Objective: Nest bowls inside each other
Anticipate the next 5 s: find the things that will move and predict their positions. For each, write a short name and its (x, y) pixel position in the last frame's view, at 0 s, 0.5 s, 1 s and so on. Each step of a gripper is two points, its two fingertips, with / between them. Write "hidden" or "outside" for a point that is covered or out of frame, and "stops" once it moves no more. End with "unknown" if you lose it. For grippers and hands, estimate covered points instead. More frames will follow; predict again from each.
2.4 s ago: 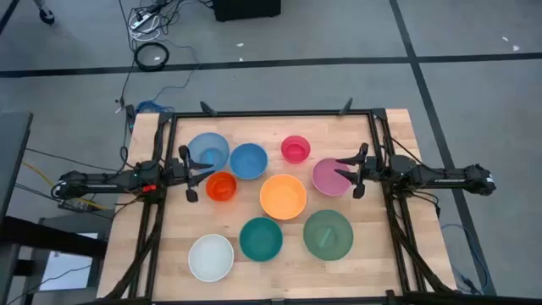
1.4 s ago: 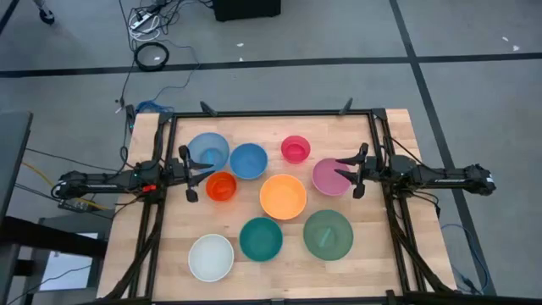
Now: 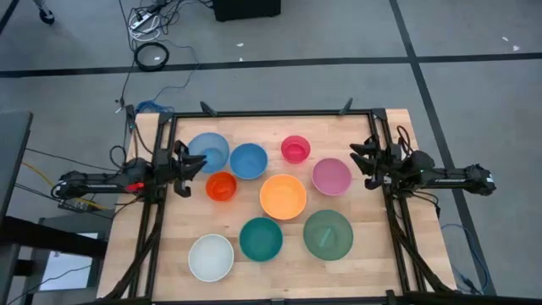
translucent green bowl: (328, 235) (328, 235) (328, 235) (328, 235) (328, 235) (328, 235) (328, 235) (328, 235) (322, 233) (316, 231) (309, 230)
robot's left gripper: (206, 157)/(206, 162) (206, 149)/(207, 154) (221, 166)/(222, 172) (205, 170)/(205, 175) (206, 172)/(207, 177) (199, 164)/(199, 169) (199, 171)/(197, 176) (200, 171)/(199, 176) (206, 164)/(206, 170) (207, 149)/(208, 155) (202, 144)/(204, 150)
robot's right gripper: (350, 153)/(350, 146) (346, 145)/(348, 138) (333, 167)/(335, 162) (347, 195)/(349, 190) (363, 219)/(367, 213) (356, 231)/(361, 224) (354, 234)/(360, 228) (351, 224)/(357, 218) (344, 223)/(349, 218) (341, 217)/(341, 217) (312, 202)/(312, 202)

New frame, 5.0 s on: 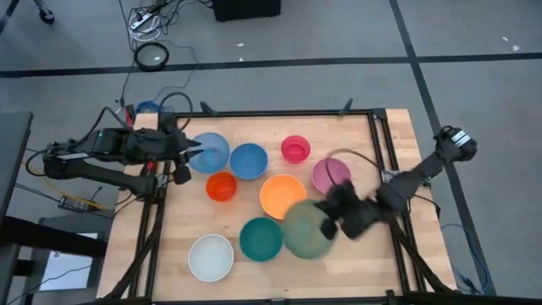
translucent green bowl: (309, 230) (246, 160) (210, 149) (208, 150) stops
large orange bowl: (283, 197) (283, 197) (283, 197) (283, 197) (283, 197) (283, 197) (283, 197) (283, 197) (283, 197) (283, 197) (260, 183)
robot's left gripper: (202, 144)/(204, 150) (201, 118)/(204, 123) (202, 119)/(205, 124) (203, 120)/(205, 126) (203, 120)/(205, 126) (201, 126)/(204, 132) (194, 147)/(196, 152) (200, 155)/(202, 160) stops
robot's right gripper: (312, 202)/(312, 202) (251, 131)/(251, 131) (215, 130)/(215, 130) (216, 129)/(217, 129) (214, 133)/(219, 125) (224, 141)/(227, 133) (291, 172)/(293, 163) (295, 184)/(300, 177) (294, 182)/(298, 176) (291, 181)/(292, 180) (276, 165)/(276, 165)

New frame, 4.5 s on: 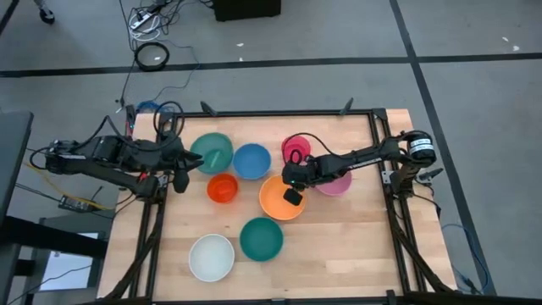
large orange bowl: (283, 197) (260, 183) (223, 148) (212, 147) stops
solid blue bowl: (252, 161) (252, 161) (252, 161) (252, 161) (252, 162) (252, 162) (252, 162) (255, 160) (251, 155) (225, 148) (212, 141)
robot's left gripper: (202, 157)/(204, 162) (202, 155)/(204, 160) (206, 141)/(207, 147) (204, 137)/(205, 143) (205, 139)/(206, 145) (205, 143)/(206, 149) (205, 145)/(206, 151) (205, 145)/(206, 151) (205, 145)/(206, 150) (205, 144)/(206, 149) (204, 137)/(205, 143)
robot's right gripper: (291, 181)/(292, 180) (276, 165)/(276, 165) (232, 124)/(232, 124) (219, 128)/(219, 127) (225, 136)/(228, 131) (251, 141)/(254, 133) (261, 148)/(264, 141) (263, 151)/(267, 144) (261, 143)/(261, 143) (229, 127)/(229, 127) (217, 122)/(217, 122)

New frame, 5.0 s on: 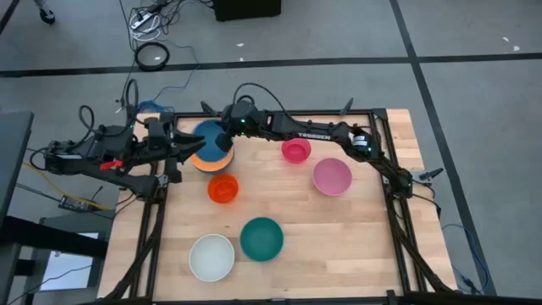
white bowl: (211, 258) (211, 258) (211, 258) (211, 258) (211, 258) (211, 258) (211, 258) (210, 259) (212, 221) (213, 159) (213, 150)
robot's left gripper: (204, 137)/(205, 143) (204, 137)/(205, 143) (204, 138)/(205, 144) (201, 182)/(201, 186) (193, 229)/(193, 235) (197, 239)/(198, 244) (199, 238)/(201, 243) (204, 241)/(206, 244) (206, 200)/(206, 200) (195, 132)/(196, 132) (202, 132)/(202, 132)
robot's right gripper: (217, 122)/(217, 122) (216, 133)/(218, 129) (223, 138)/(228, 130) (281, 147)/(284, 137) (336, 164)/(341, 154) (334, 179)/(340, 169) (331, 185)/(336, 175) (330, 186)/(336, 176) (330, 182)/(335, 173) (326, 179)/(331, 169) (324, 179)/(330, 169)

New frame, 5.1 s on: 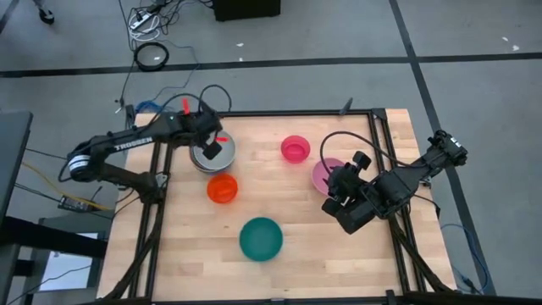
mauve pink bowl: (332, 176) (332, 176) (332, 176) (332, 176) (332, 176) (332, 176) (328, 173) (294, 159) (234, 142) (218, 150) (216, 152)
robot's left gripper: (203, 135)/(203, 135) (200, 138)/(206, 142) (199, 135)/(206, 140) (215, 127)/(218, 135) (212, 148)/(211, 157) (221, 158)/(221, 168) (218, 157)/(220, 167) (211, 148)/(215, 158) (214, 170)/(215, 180) stops
robot's right gripper: (324, 179)/(330, 169) (323, 182)/(329, 172) (327, 174)/(334, 166) (323, 189)/(329, 180) (317, 192)/(323, 183) (315, 193)/(321, 184) (318, 186)/(319, 186) (274, 178)/(274, 177) (223, 159)/(223, 159) (214, 170)/(214, 167) (230, 168)/(232, 157)

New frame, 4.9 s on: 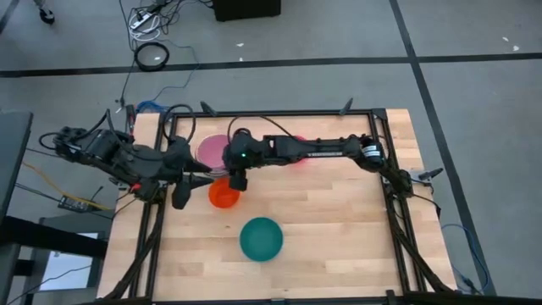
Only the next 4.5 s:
dark teal bowl: (261, 239) (261, 239) (261, 239) (261, 239) (261, 243) (260, 250) (244, 196) (225, 147) (221, 147) (218, 148)
robot's left gripper: (211, 170)/(213, 180) (230, 208)/(233, 218) (235, 225)/(239, 235) (239, 224)/(246, 231) (238, 227)/(244, 234) (247, 235)/(247, 236) (233, 175)/(233, 176) (203, 123)/(203, 124) (206, 134)/(206, 134) (202, 129)/(207, 133)
robot's right gripper: (224, 169)/(225, 159) (290, 163)/(292, 152) (332, 182)/(337, 172) (331, 198)/(336, 188) (330, 199)/(335, 189) (330, 198)/(335, 188) (329, 195)/(334, 185) stops

